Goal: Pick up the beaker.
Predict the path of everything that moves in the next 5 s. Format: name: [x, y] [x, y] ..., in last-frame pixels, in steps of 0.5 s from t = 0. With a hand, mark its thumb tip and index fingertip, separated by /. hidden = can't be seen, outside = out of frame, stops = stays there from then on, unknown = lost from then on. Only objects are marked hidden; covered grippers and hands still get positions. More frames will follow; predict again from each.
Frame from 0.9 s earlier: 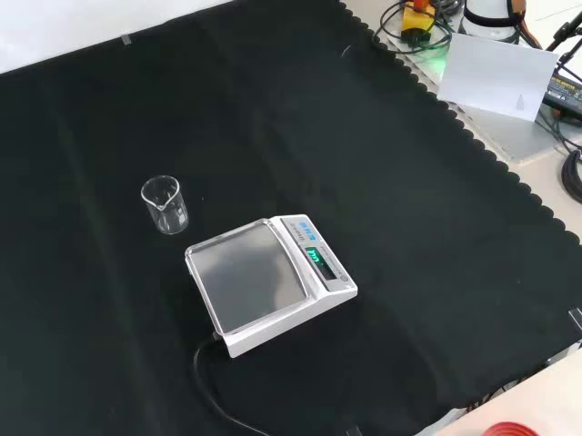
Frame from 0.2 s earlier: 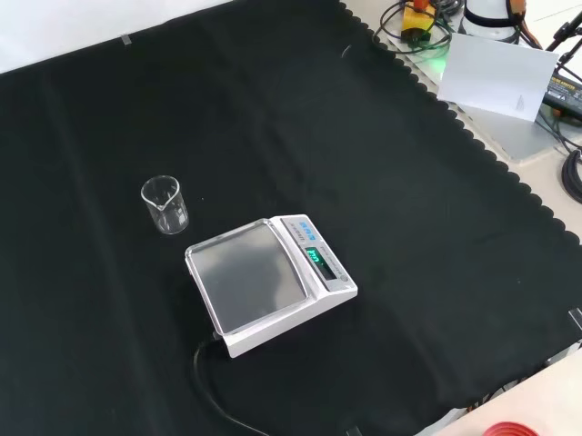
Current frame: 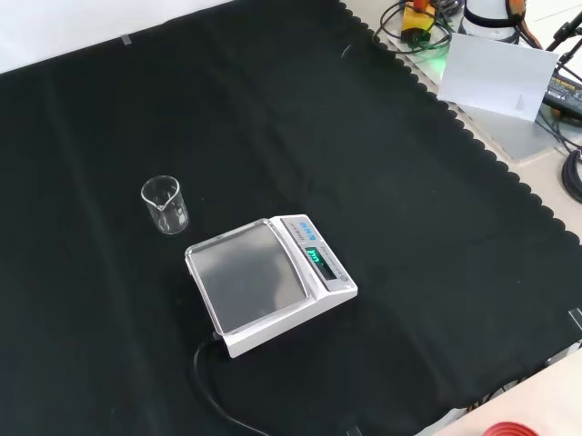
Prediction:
clear glass beaker: [165, 204] [165, 204] [165, 204] [165, 204] [165, 204] [165, 204] [165, 204] [166, 204] [172, 202] [187, 196] [187, 185]
white robot hand: outside outside [243, 89]/[158, 65] [193, 142]/[106, 122] [185, 179]/[100, 166] [198, 197]/[113, 190] [197, 211]/[113, 206] [195, 219]/[117, 216] [198, 213]/[132, 216] [210, 214]/[159, 208] [208, 209]/[161, 195]

